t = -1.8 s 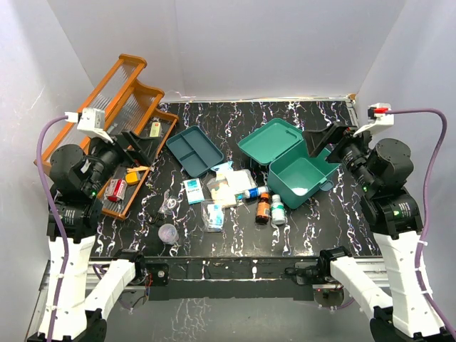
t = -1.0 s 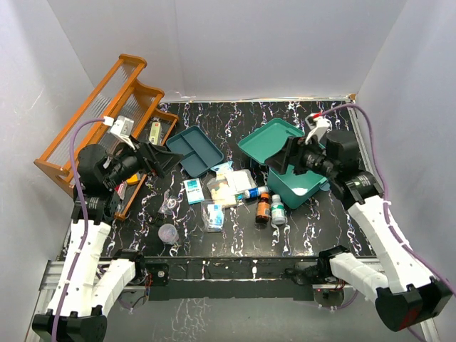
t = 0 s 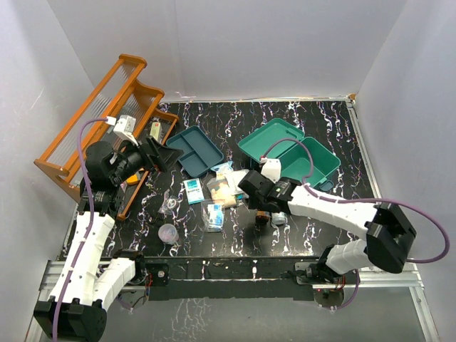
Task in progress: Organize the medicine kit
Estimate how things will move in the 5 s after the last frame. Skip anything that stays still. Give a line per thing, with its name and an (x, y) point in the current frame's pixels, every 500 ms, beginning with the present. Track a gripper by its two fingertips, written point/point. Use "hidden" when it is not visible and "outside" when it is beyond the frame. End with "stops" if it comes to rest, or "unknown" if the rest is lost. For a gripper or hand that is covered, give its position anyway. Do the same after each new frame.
brown bottle with orange cap: (263, 209) (262, 208) (261, 207) hidden hidden (311, 170) (315, 169) (317, 170) stops
robot's left gripper: (166, 147)/(182, 150) (166, 147)/(182, 150) (165, 147)/(182, 150) (164, 147)/(181, 149) (164, 148)/(181, 151) (169, 154)/(186, 157) (175, 162)/(192, 163) (174, 163)/(192, 165) (172, 162)/(191, 164) (172, 162)/(190, 162) (176, 168)/(194, 168)
robot's right gripper: (256, 203)/(268, 203) (257, 206)/(268, 206) (255, 205)/(264, 205) (252, 183)/(262, 182) (295, 151)/(305, 150) (306, 158)/(314, 155) (309, 169)/(316, 164) (310, 165)/(322, 157) (304, 153)/(319, 150) (300, 160)/(312, 164) (305, 166)/(314, 172)

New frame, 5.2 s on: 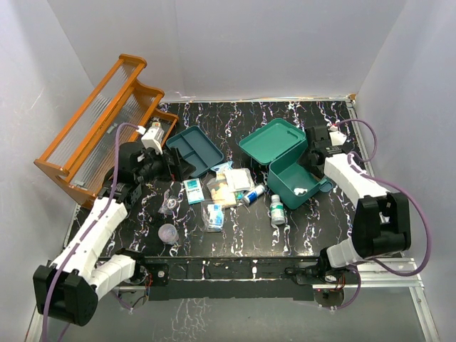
green medicine box with hinged lid: (289, 162) (289, 162) (287, 161) (275, 154) (270, 148) stops
brown bottle with orange cap: (317, 172) (317, 172) (316, 168) (305, 154) (298, 147) stops
robot's left gripper: (178, 166)/(196, 167) (183, 163)/(198, 165) (183, 160)/(199, 163) (182, 155)/(199, 159) (184, 145)/(200, 147) (189, 130)/(205, 130) (183, 133)/(200, 132) (182, 133)/(199, 132) (182, 136)/(199, 135) stops
robot's right gripper: (305, 165)/(313, 171) (303, 168)/(309, 171) (292, 161)/(301, 166) (279, 146)/(288, 151) (280, 140)/(288, 144) (285, 128)/(296, 132) (279, 157)/(296, 160) (275, 201)/(290, 204) (269, 204)/(281, 206) (267, 208)/(278, 208) (267, 207)/(276, 207)

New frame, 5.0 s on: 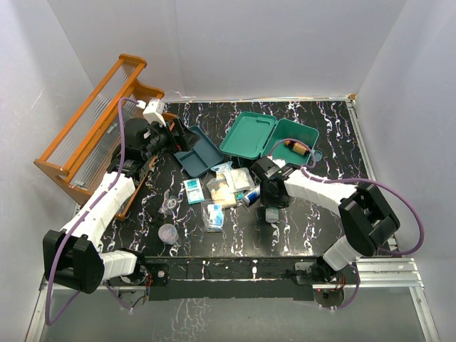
white bottle with green label: (271, 208) (267, 158) (295, 135) (291, 146) (293, 150) (289, 156) (285, 162) (284, 163) (284, 163) (286, 160) (291, 155)
robot's right gripper: (267, 207)/(276, 207) (263, 155)/(273, 154) (291, 131)/(300, 130) (287, 145)/(294, 140) (287, 149)/(293, 144) (288, 151)/(294, 146) (288, 147)/(297, 140) (270, 145)/(279, 145) (274, 166)/(281, 168) (282, 168)/(290, 170) (289, 153)/(298, 155)

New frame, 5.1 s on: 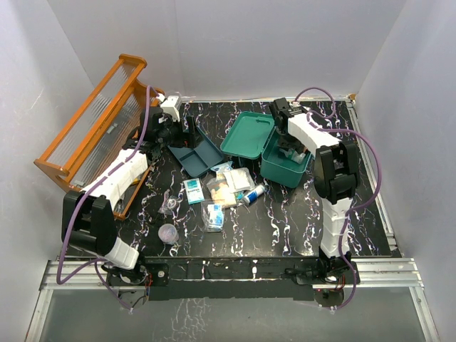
clear bag of beige gloves: (222, 192) (222, 192) (222, 192) (222, 192) (222, 192) (222, 192) (222, 192) (221, 191) (220, 181) (224, 152) (229, 135)
robot's left gripper: (186, 136)/(204, 138) (186, 135)/(204, 137) (186, 135)/(204, 137) (185, 139)/(204, 139) (190, 165)/(207, 162) (205, 183)/(213, 178) (207, 190)/(215, 185) (214, 185)/(215, 185) (213, 170)/(213, 170) (218, 144)/(218, 144) (220, 125)/(220, 125)
robot's right gripper: (290, 150)/(299, 152) (286, 152)/(295, 154) (290, 153)/(298, 155) (276, 136)/(287, 138) (224, 164)/(238, 163) (230, 179)/(240, 177) (231, 172)/(241, 171) (233, 167)/(243, 166) (230, 155)/(249, 151) (248, 133)/(264, 123) (238, 143)/(244, 126)

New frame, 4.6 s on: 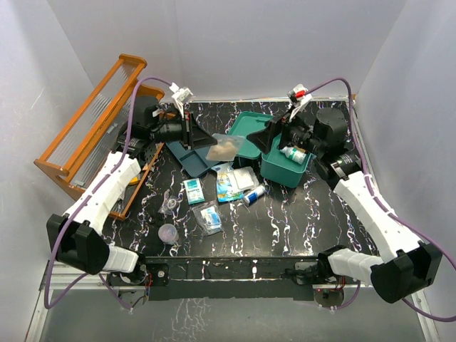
clear bag of beige gloves: (224, 148) (230, 134) (241, 130) (259, 138) (277, 146) (287, 154) (286, 160) (288, 164) stops
robot's left gripper: (218, 142)/(218, 142) (220, 124)/(220, 124) (220, 120)/(220, 120) (203, 116)/(213, 118) (197, 126)/(211, 127) (202, 134)/(216, 137) (201, 131)/(215, 134) (202, 133)/(216, 135) (202, 133)/(216, 136) (208, 140)/(221, 142) (212, 147)/(225, 150)
robot's right gripper: (247, 135)/(263, 122) (237, 143)/(243, 126) (234, 133)/(235, 130) (257, 129)/(257, 129) (284, 144)/(284, 144) (288, 164)/(289, 164) (286, 166)/(286, 166) (287, 173)/(288, 173) (287, 151)/(294, 145) (295, 126)/(306, 124) (297, 128)/(310, 124)

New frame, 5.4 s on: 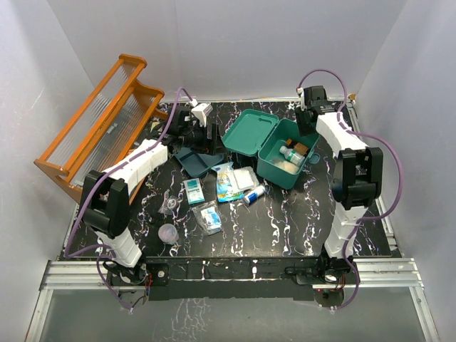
green medicine box with hinged lid: (271, 146) (281, 140) (286, 140) stops
brown bottle with orange cap: (298, 147) (302, 151) (305, 154) stops
clear bag of beige gloves: (286, 165) (274, 158) stops
blue cotton swab packet: (227, 182) (227, 182) (227, 182) (227, 182) (227, 182) (227, 182) (227, 182) (225, 181) (219, 180) (215, 170) (227, 138)
robot's left gripper: (214, 148)/(227, 151) (214, 153)/(227, 155) (214, 153)/(227, 156) (213, 152)/(227, 154) (212, 156)/(226, 159) (212, 160)/(224, 162) (213, 175)/(221, 175) (216, 179)/(221, 178) (218, 177)/(218, 177) (210, 164)/(210, 164) (223, 132)/(223, 132)
robot's right gripper: (306, 133)/(314, 130) (319, 151)/(323, 151) (314, 139)/(326, 139) (273, 142)/(280, 143) (266, 154)/(273, 155) (263, 161)/(270, 162) (270, 145)/(280, 148) (274, 136)/(285, 139) (277, 135)/(288, 138) (257, 129)/(272, 133) (240, 131)/(250, 130)

